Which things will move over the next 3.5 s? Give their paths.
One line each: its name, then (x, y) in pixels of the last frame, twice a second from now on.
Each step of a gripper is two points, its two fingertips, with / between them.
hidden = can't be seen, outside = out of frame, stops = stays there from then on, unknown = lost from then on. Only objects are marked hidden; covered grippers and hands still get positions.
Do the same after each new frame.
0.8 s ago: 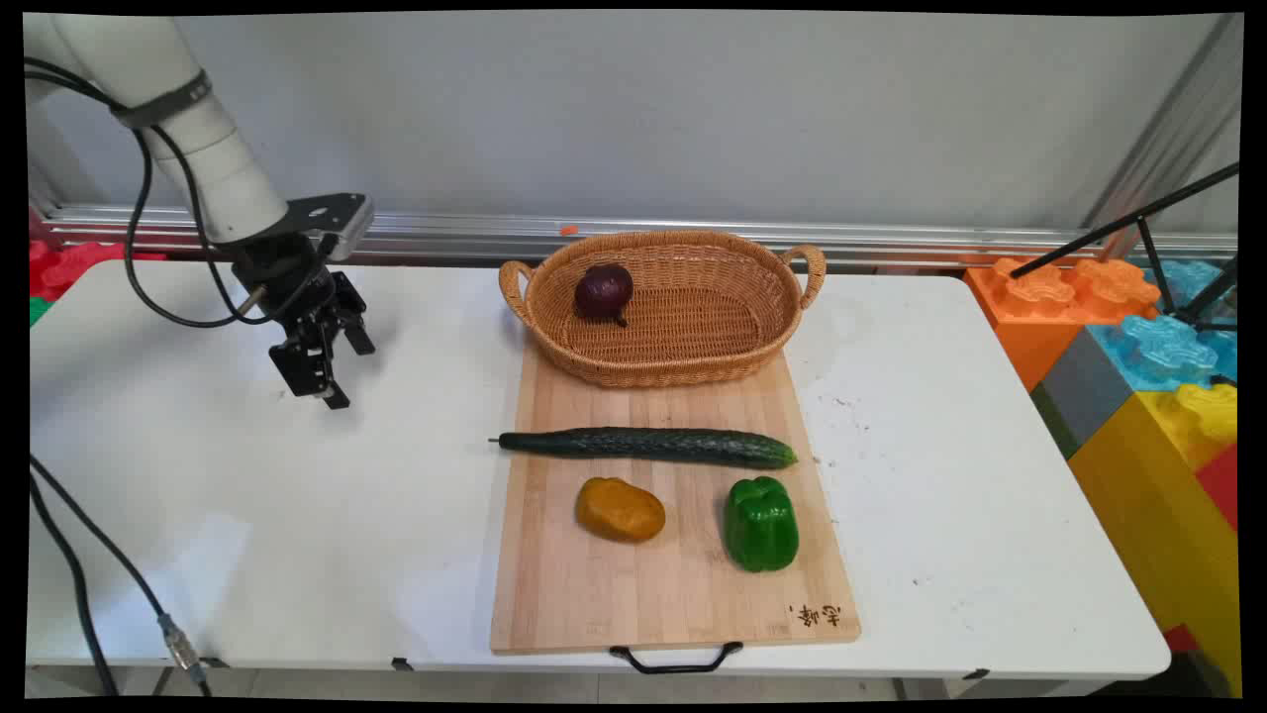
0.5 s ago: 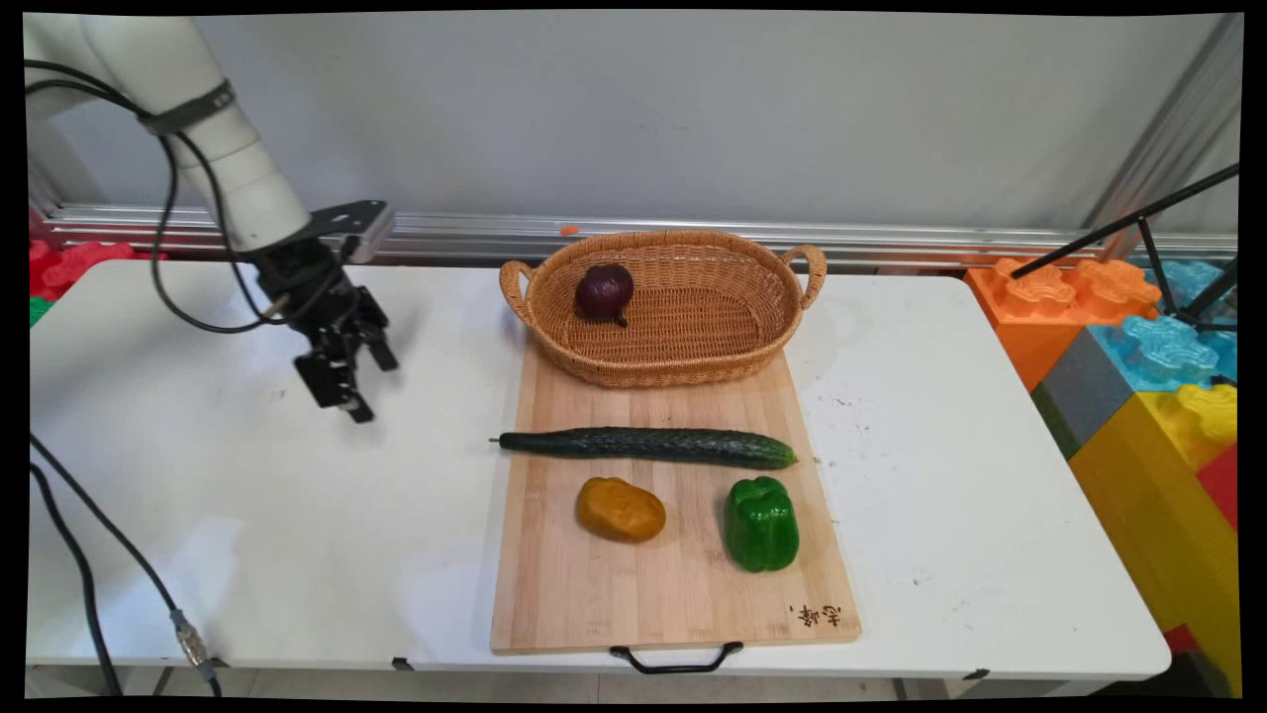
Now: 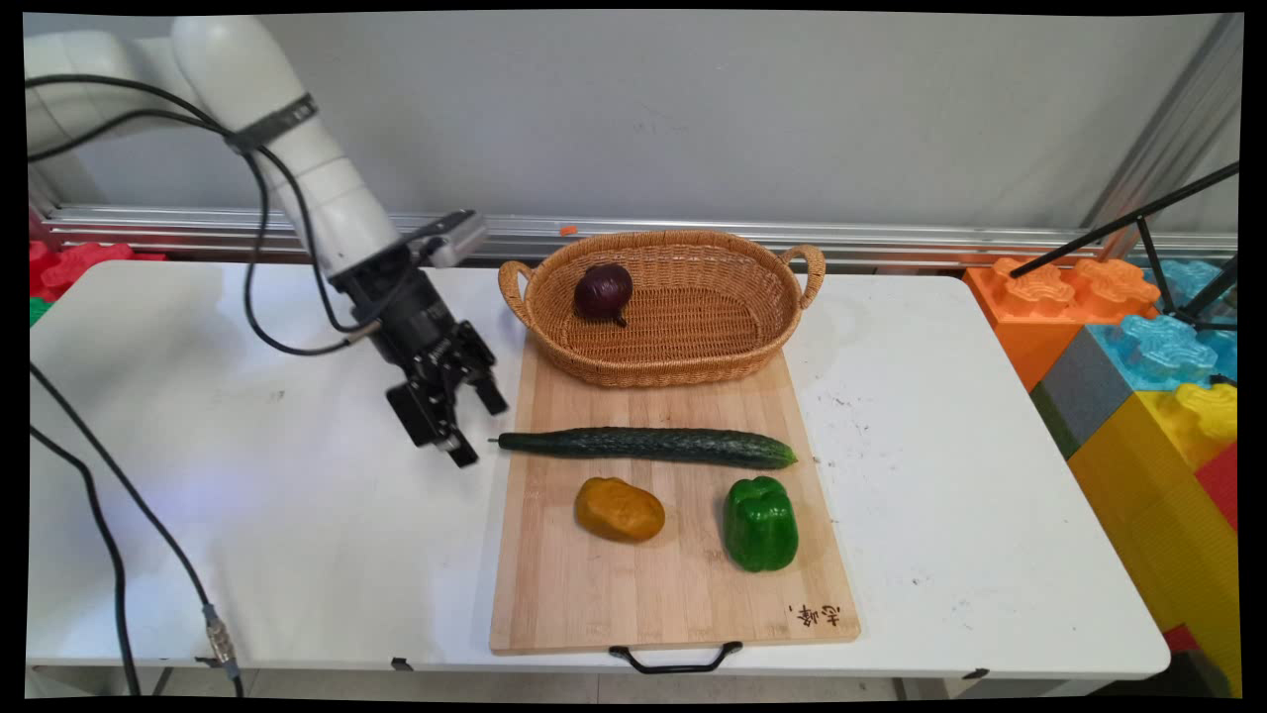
yellow-brown potato: (620, 509) (620, 509) (622, 515) (623, 521) (641, 431) (660, 335) (679, 293) (691, 267)
black robot gripper: (467, 461)/(499, 410) (528, 510)/(558, 453) (559, 528)/(585, 474) (588, 544)/(610, 494) (616, 458)/(624, 410) (644, 365)/(637, 319) (671, 319)/(659, 281) (689, 291)/(675, 257)

